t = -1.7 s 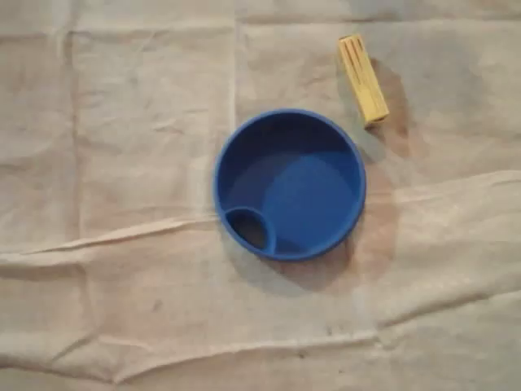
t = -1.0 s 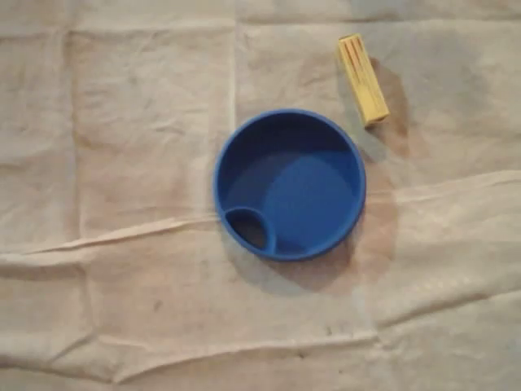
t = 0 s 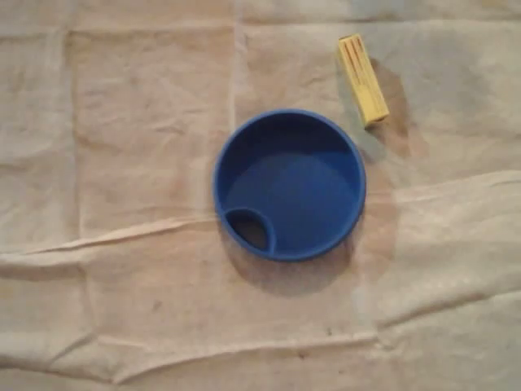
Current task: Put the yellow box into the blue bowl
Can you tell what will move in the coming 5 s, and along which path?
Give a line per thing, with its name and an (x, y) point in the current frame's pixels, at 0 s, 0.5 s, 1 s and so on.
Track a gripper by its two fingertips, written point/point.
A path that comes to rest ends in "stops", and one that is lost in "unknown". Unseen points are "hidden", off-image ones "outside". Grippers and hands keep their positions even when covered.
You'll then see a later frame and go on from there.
black robot gripper: outside outside outside outside (345, 24)/(378, 13) (335, 36)/(375, 23) (318, 55)/(370, 40) (329, 57)/(380, 41) (331, 57)/(381, 44) (330, 59)/(378, 46) (331, 59)/(377, 47)

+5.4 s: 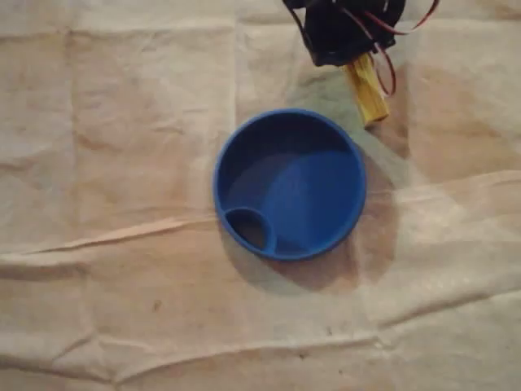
yellow box: (363, 81) (358, 81) (352, 81) (351, 76) (342, 87) (313, 144) (305, 167) (310, 179) (315, 176) stops
black robot gripper: (331, 59)/(375, 46) (331, 57)/(366, 47) (331, 56)/(357, 48) (332, 47)/(358, 41) (331, 51)/(358, 50) (316, 106)/(345, 117) (308, 130)/(338, 146) (305, 132)/(344, 150) (309, 108)/(346, 123) (331, 37)/(352, 45) (344, 0)/(356, 2)

